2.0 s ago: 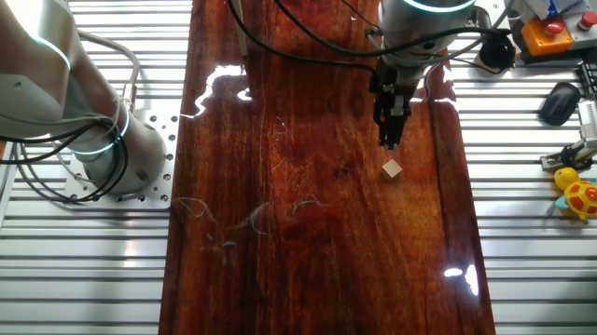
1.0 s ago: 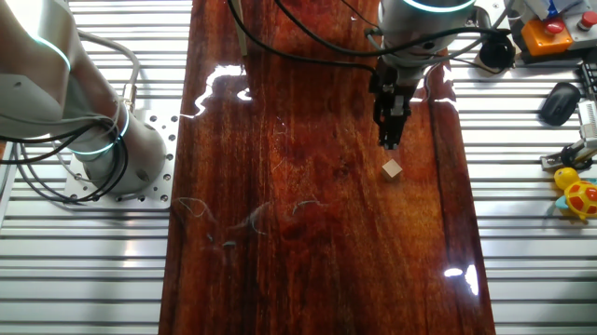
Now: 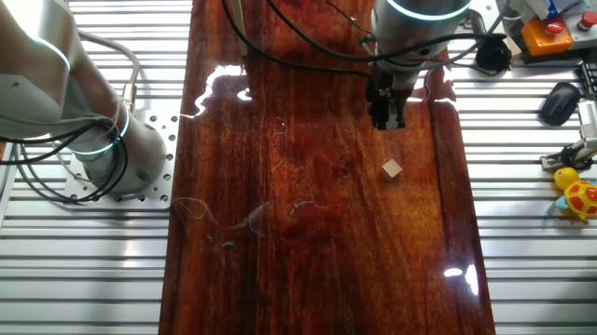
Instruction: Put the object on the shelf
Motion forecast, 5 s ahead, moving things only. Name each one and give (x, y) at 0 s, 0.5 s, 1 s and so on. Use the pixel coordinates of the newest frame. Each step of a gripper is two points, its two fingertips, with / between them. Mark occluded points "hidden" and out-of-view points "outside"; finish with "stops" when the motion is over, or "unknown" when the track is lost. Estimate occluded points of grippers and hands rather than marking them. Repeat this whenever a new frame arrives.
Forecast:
gripper: (376, 118)/(377, 127) (375, 124)/(375, 124) (389, 137)/(389, 137) (408, 149)/(408, 149) (408, 147)/(409, 149) (402, 155)/(416, 169) (397, 154)/(419, 178) (397, 155)/(417, 178) (392, 159)/(410, 182) (384, 159)/(402, 181) (383, 162)/(401, 184)

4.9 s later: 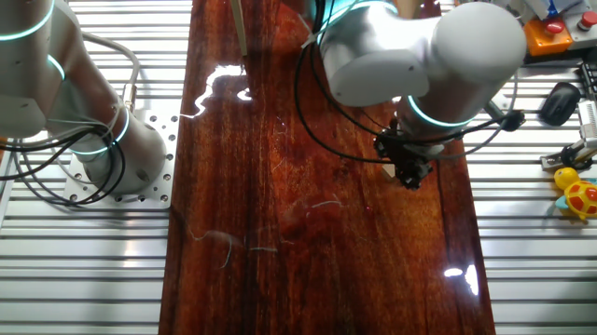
small wooden cube: (392, 169) (392, 169) (394, 163) (393, 155) (393, 151) (393, 138) (383, 101) (377, 88) (374, 70) (369, 43) (365, 33)
gripper: (383, 161)/(401, 183) (385, 163)/(399, 182) (389, 163)/(397, 173) (389, 148)/(397, 159) (391, 149)/(400, 160) (391, 140)/(400, 152) (378, 97)/(387, 109) (372, 81)/(383, 93) (372, 70)/(382, 82) (362, 28)/(372, 40) (362, 30)/(373, 42)

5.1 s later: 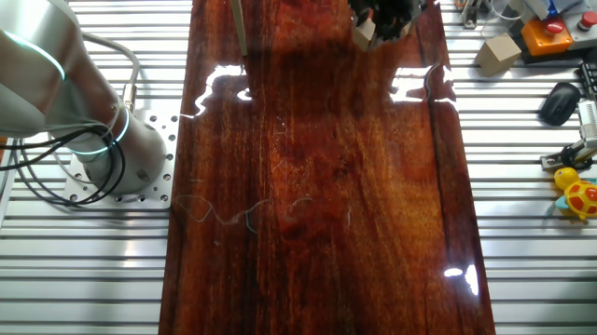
small wooden cube: (365, 33) (356, 6) hidden hidden hidden hidden hidden hidden hidden hidden hidden
gripper: (361, 31)/(372, 43) outside/(364, 10) outside outside outside outside outside outside outside stops

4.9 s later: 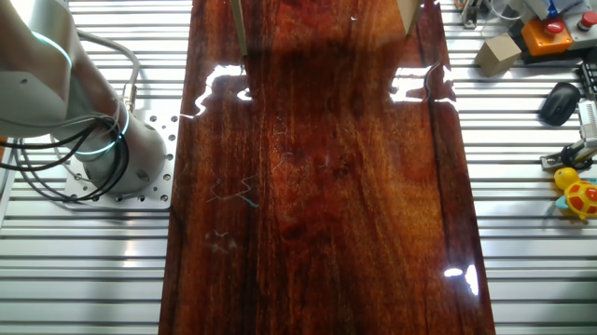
gripper: outside outside outside outside outside outside outside outside outside (377, 0)/(377, 0) (387, 33)/(387, 33)

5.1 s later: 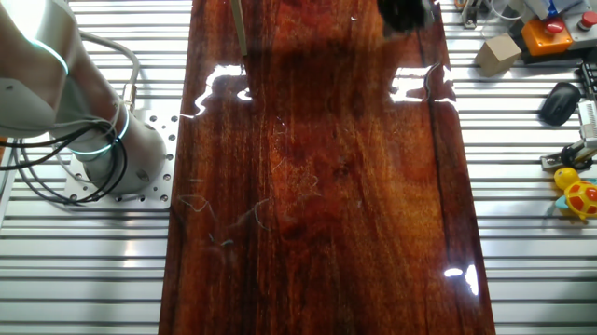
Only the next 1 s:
gripper: (391, 43)/(391, 43) (398, 62)/(398, 62) (405, 96)/(405, 96)

